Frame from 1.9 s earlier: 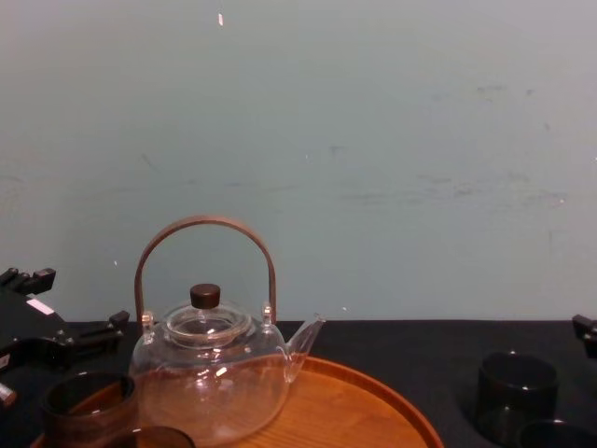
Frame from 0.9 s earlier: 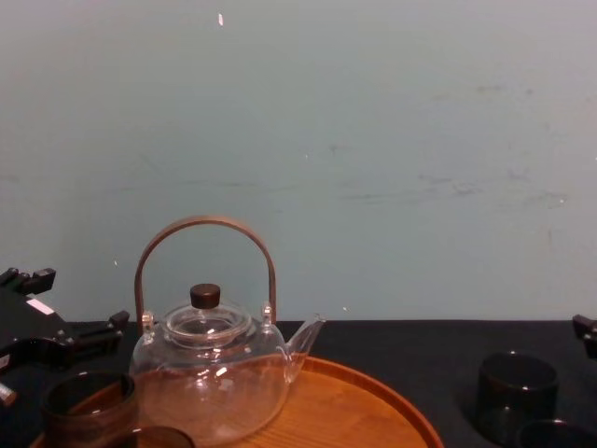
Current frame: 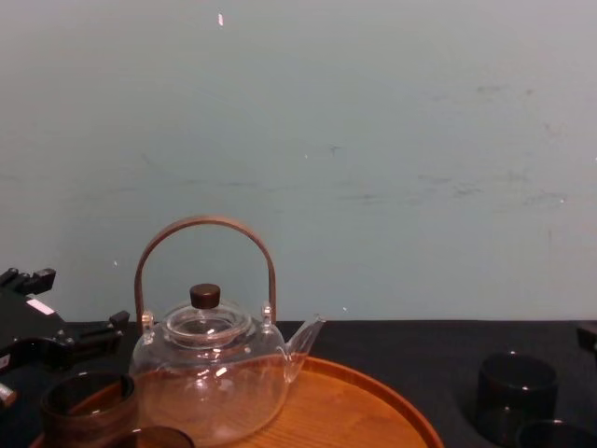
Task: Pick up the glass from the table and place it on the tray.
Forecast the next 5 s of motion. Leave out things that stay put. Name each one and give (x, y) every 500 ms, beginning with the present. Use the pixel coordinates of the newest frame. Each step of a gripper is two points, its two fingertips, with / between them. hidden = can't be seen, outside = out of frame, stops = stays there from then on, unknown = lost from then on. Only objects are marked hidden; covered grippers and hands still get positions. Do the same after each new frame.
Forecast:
dark tinted glass: (557, 437) (557, 437) (557, 437) (557, 437) (557, 437) (557, 437) (550, 436) (541, 434) (537, 433) (534, 431) (493, 431)
right gripper: (579, 334)/(595, 299) (579, 378)/(595, 341) (579, 423)/(595, 384) outside outside outside outside outside (499, 446)/(553, 439) (495, 446)/(548, 436) (453, 446)/(507, 435)

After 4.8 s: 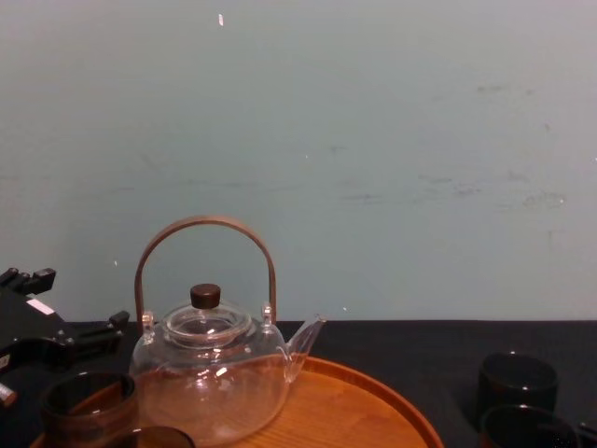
dark tinted glass: (530, 430) (438, 432) (346, 434) (273, 436) (276, 440) (277, 442) hidden (277, 446) stops
right gripper: (490, 446)/(543, 434) (399, 446)/(452, 436) (308, 446)/(362, 438) (236, 446)/(290, 441) (239, 446)/(292, 445) (238, 446)/(293, 446) (236, 443)/(303, 428) (283, 426)/(354, 350) (419, 431)/(486, 366) (510, 426)/(578, 380) (523, 410)/(591, 375)

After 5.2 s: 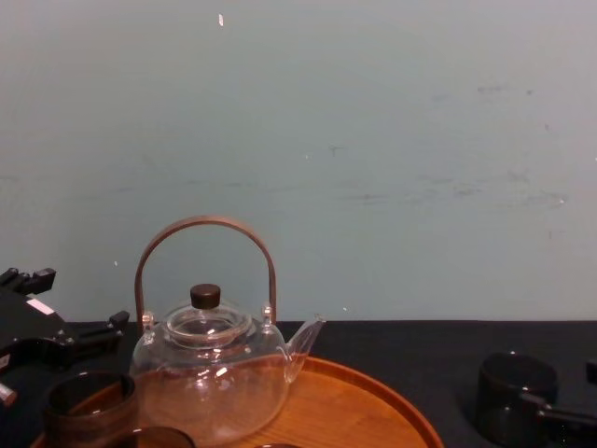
dark tinted glass: (517, 399) (517, 399) (517, 399) (517, 399) (517, 397) (517, 396) (518, 395) (519, 394) (518, 392) (502, 381) (442, 361)
right gripper: (521, 402)/(590, 371) (520, 400)/(586, 370) (518, 398)/(583, 369) (515, 395)/(579, 368) (505, 395)/(565, 368) (494, 395)/(550, 369) (484, 395)/(535, 370) (486, 392)/(536, 369) (485, 390)/(537, 367) (471, 379)/(525, 354) (411, 363)/(465, 333)

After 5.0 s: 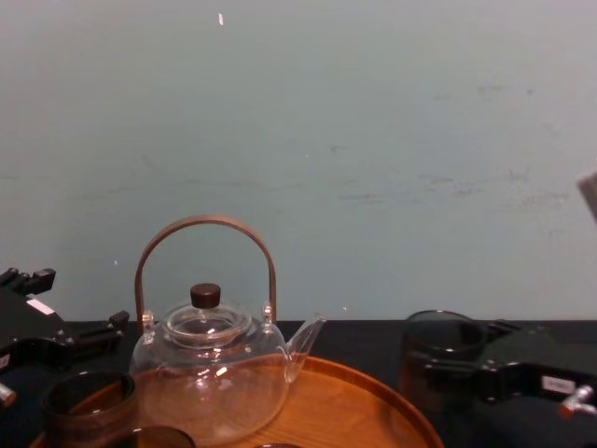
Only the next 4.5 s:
dark tinted glass: (442, 361) (377, 369) (354, 388) (353, 399) stops
right gripper: (411, 363)/(465, 333) (345, 372)/(396, 340) (325, 395)/(375, 357) (323, 404)/(372, 367) (322, 401)/(376, 360) (328, 380)/(382, 340) (367, 320)/(424, 283) (480, 309)/(539, 277) (529, 335)/(592, 301) (528, 336)/(591, 302)

